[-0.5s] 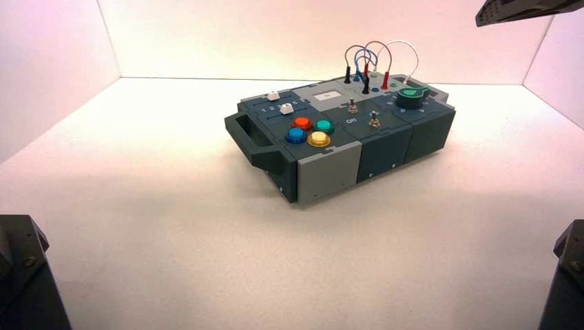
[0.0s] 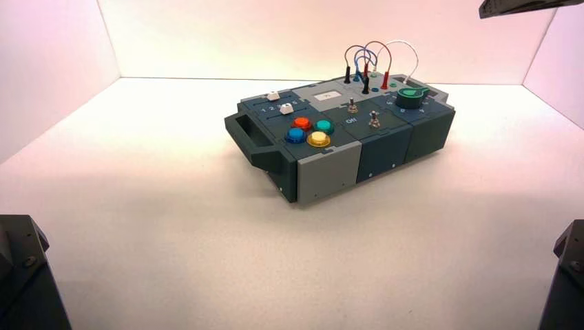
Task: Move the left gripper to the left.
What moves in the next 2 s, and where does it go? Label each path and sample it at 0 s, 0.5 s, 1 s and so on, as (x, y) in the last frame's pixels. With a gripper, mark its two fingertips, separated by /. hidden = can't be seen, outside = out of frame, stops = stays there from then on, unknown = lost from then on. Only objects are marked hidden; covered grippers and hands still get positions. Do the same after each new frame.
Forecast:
right gripper: (481, 17)/(479, 11) (484, 8)/(482, 2) (483, 11)/(481, 5) (475, 20)/(473, 12) (467, 28)/(465, 20)

